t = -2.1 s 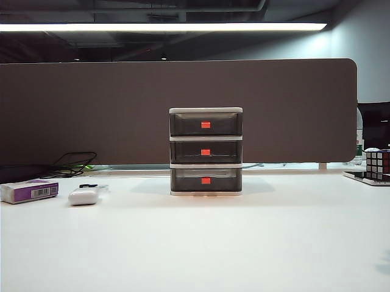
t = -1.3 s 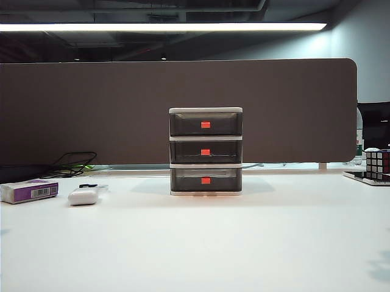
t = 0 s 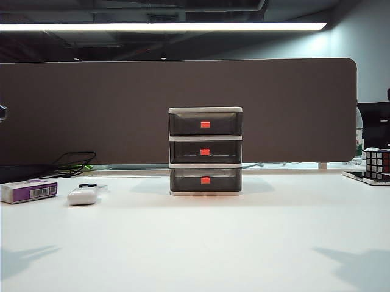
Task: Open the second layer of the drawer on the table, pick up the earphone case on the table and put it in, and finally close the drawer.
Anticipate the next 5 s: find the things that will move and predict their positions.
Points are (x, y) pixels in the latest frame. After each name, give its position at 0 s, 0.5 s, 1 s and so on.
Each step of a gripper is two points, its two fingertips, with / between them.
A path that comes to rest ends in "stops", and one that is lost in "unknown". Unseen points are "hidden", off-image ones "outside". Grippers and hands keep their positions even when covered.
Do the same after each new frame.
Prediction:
robot's left gripper: outside/(0, 112) (1, 110)/(14, 98) (11, 105)/(27, 91) (50, 133)/(73, 114) (126, 128)/(149, 103) (145, 146)/(161, 112) (190, 161)/(203, 124) (205, 164)/(211, 126) (202, 164)/(207, 126) (208, 166)/(213, 130) (207, 167)/(212, 130)
robot's right gripper: outside (379, 63)/(379, 63) (372, 27)/(372, 27) (316, 29)/(316, 29) (269, 38)/(269, 38) (239, 55)/(239, 55) (220, 69)/(220, 69) (215, 70)/(215, 70) (209, 89)/(209, 89) (209, 105)/(209, 105) (210, 109)/(210, 109)

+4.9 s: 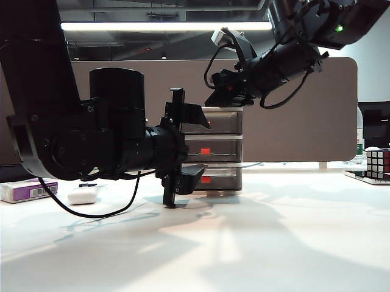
white three-tier drawer cabinet: (206, 151) (206, 151) (206, 151) (206, 151) (206, 151) (204, 151) (202, 151) (213, 152) (220, 152) (204, 151) (202, 151)
translucent drawer with red handle: (206, 151) (206, 151) (206, 151) (206, 151) (206, 151) (205, 151) (204, 151) (215, 151) (222, 151) (205, 150) (202, 150)
robot's left gripper: (208, 167)/(212, 130) (205, 166)/(210, 132) (206, 163)/(209, 137) (207, 157)/(209, 144) (209, 152)/(209, 150) (213, 160)/(213, 157) (218, 160)/(218, 157) (226, 160)/(226, 157) (245, 161)/(246, 158) (207, 159)/(207, 156) (202, 158)/(202, 155)
robot's right gripper: (210, 109)/(210, 109) (210, 109)/(210, 109) (210, 109)/(210, 109) (210, 109)/(210, 109) (211, 109)/(211, 109) (211, 110)/(211, 110) (201, 106)/(201, 106) (180, 106)/(180, 106) (180, 107)/(180, 107) (176, 98)/(176, 98) (171, 80)/(171, 80)

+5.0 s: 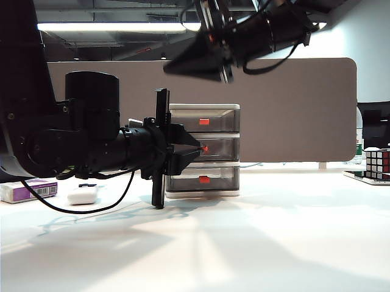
translucent drawer with red handle: (202, 150) (201, 149) (209, 149) (215, 148) (220, 149) (219, 152) (218, 155) stops
robot's left gripper: (202, 158)/(202, 156) (203, 157)/(203, 154) (226, 157)/(226, 154) (239, 160)/(239, 157) (240, 164)/(241, 153) (233, 190)/(239, 149) (121, 190)/(130, 154) (118, 154)/(129, 128) (91, 135)/(106, 118) (53, 167)/(82, 156) (46, 180)/(92, 171)
robot's right gripper: (168, 69)/(168, 69) (188, 122)/(188, 122) (189, 128)/(189, 128) (186, 125)/(186, 125) (184, 123)/(184, 123) (181, 119)/(181, 119) (179, 89)/(179, 89) (190, 95)/(190, 95) (191, 97)/(191, 97) (191, 99)/(191, 99) (192, 101)/(192, 101)

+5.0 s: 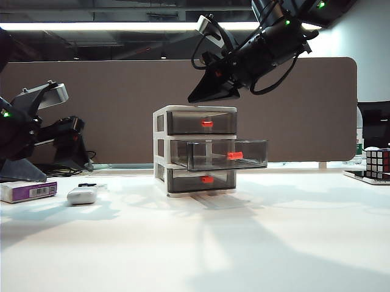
white earphone case: (83, 196) (83, 196) (83, 196) (83, 196) (89, 195) (93, 194) (99, 195) (104, 196) stops
robot's left gripper: (46, 179)/(91, 171) (62, 190)/(105, 179) (58, 197)/(102, 189) (67, 200)/(109, 194) (78, 202)/(108, 198) (83, 201)/(104, 198) (86, 183)/(103, 180) (74, 169)/(114, 164) (83, 200)/(125, 193) (88, 200)/(129, 194) (94, 202)/(120, 198)

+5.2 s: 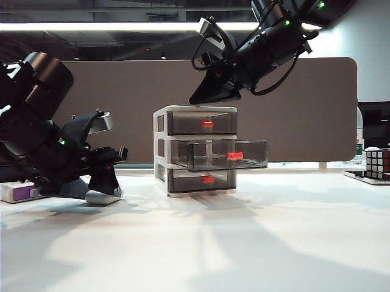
white earphone case: (104, 195) (103, 189) (126, 196) (126, 196) (126, 196) (126, 196) (126, 196) (126, 196) (127, 196) (129, 196) (129, 171)
robot's left gripper: (97, 200)/(119, 197) (97, 196)/(119, 193) (122, 132)/(141, 130) (109, 154)/(146, 161) (92, 176)/(121, 180) (106, 179)/(119, 183) (114, 184)/(127, 190) (118, 189)/(131, 193) (127, 197)/(140, 204) (128, 199)/(136, 204) (122, 187)/(131, 191)

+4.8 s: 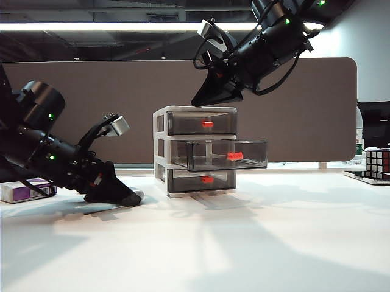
translucent drawer with red handle: (218, 155) (218, 155) (218, 155) (218, 155) (218, 155) (218, 155) (218, 155) (218, 155) (218, 155) (218, 155) (209, 153)
white earphone case: (129, 196) (131, 137) (182, 101) (200, 117) (199, 126) (200, 156) (200, 158) (200, 158) (200, 158) (200, 158) (192, 156)
robot's left gripper: (128, 198)/(136, 203) (127, 141)/(136, 141) (181, 106)/(192, 106) (202, 117)/(215, 116) (198, 131)/(213, 130) (195, 131)/(217, 129) (179, 50)/(199, 47) (187, 75)/(198, 75) (187, 105)/(194, 105) stops
robot's right gripper: (195, 105)/(195, 105) (195, 105)/(195, 105) (195, 105)/(195, 105) (192, 104)/(192, 104) (192, 112)/(192, 112) (192, 112)/(192, 112) (198, 58)/(198, 58) (211, 98)/(211, 98) (213, 124)/(213, 124) (211, 151)/(211, 151) (197, 135)/(197, 135)

